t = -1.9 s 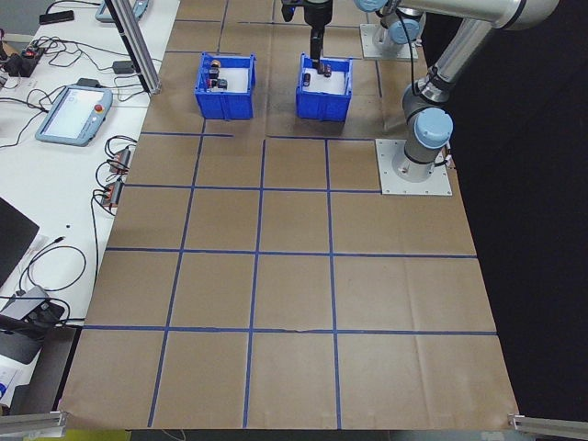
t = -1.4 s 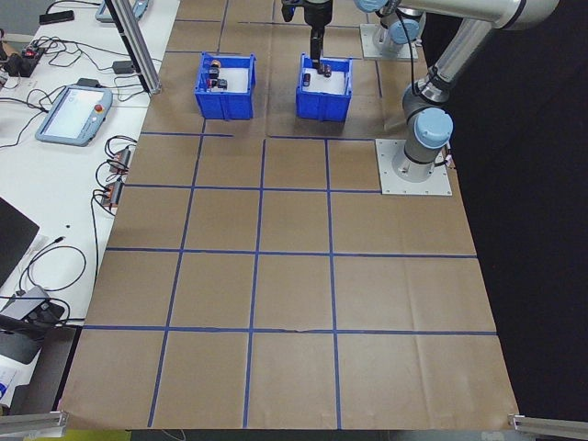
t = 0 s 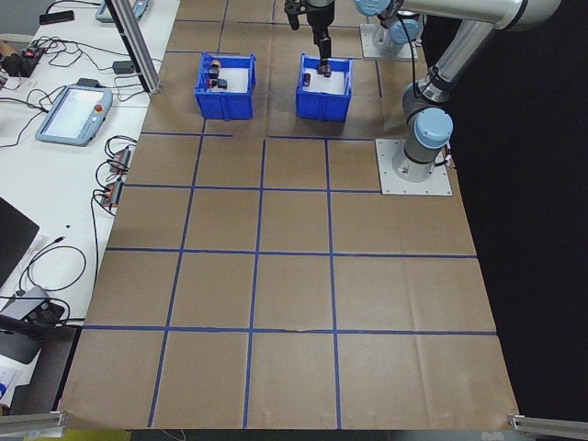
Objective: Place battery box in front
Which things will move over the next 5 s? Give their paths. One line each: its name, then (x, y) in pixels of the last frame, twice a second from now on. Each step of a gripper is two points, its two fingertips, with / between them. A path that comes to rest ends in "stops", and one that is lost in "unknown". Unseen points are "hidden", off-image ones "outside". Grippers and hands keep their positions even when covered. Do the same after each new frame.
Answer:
blue bin with dark cylindrical batteries: (324, 88) (324, 88) (324, 88) (324, 88) (324, 88) (324, 88) (322, 87) (315, 84) (310, 84) (306, 88) (295, 98)
blue bin with push buttons: (225, 86) (225, 86) (225, 86) (225, 86) (225, 86) (225, 86) (225, 86) (225, 86) (220, 79) (210, 64) (205, 27)
left gripper: outside outside (227, 10)/(251, 12) (231, 31)/(256, 33) (235, 53)/(261, 53) (239, 71)/(264, 71) (240, 81)/(263, 81) (243, 81)/(258, 81) (241, 74)/(250, 75) (235, 58)/(240, 59) (230, 21)/(236, 22)
right gripper: (322, 66)/(327, 61) (322, 60)/(340, 60) (324, 59)/(350, 62) (329, 68)/(354, 71) (335, 78)/(359, 80) (340, 85)/(357, 86) (343, 86)/(349, 87) (339, 80)/(344, 82) (335, 79)/(341, 81) (332, 84)/(338, 86) (322, 95)/(327, 97)

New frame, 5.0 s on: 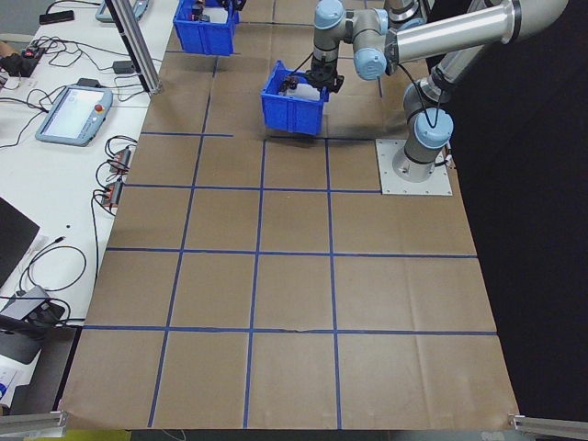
blue bin with dark cylindrical batteries: (294, 99) (271, 93) (248, 87) (232, 80) (221, 75) (223, 75) (225, 78) stops
blue bin with push buttons: (205, 23) (223, 13) (240, 3) (258, 3) (271, 4) (273, 4) (279, 5) (286, 7) (295, 25) (303, 44) (310, 61)
left gripper: (230, 17)/(235, 18) outside outside outside outside outside outside outside outside outside (332, 54)/(336, 54)
right gripper: (321, 96)/(326, 98) (295, 94)/(301, 95) (270, 91)/(276, 91) (251, 82)/(257, 80) (238, 75)/(243, 72) (238, 76)/(243, 72) (238, 69)/(247, 64) (240, 61)/(253, 55) (260, 64)/(268, 57) (279, 67)/(283, 59) (296, 70)/(297, 61)

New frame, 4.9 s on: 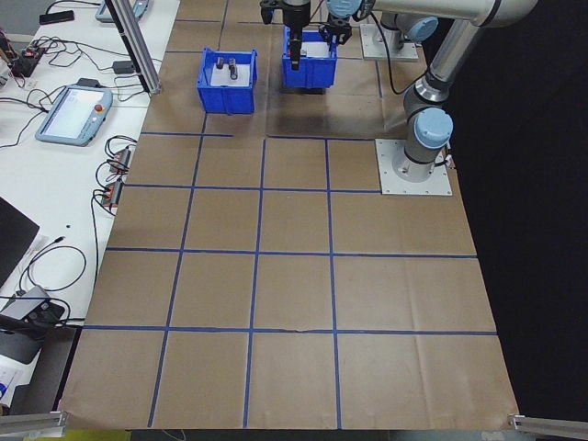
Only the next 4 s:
blue bin with push buttons: (310, 59) (311, 71) (312, 77) stops
left gripper: (332, 51)/(336, 51) (331, 65)/(338, 65) (328, 67)/(341, 67) outside outside outside outside outside outside
right gripper: (295, 70)/(296, 61) (302, 69)/(303, 61) (317, 70)/(319, 62) (315, 68)/(317, 60) stops

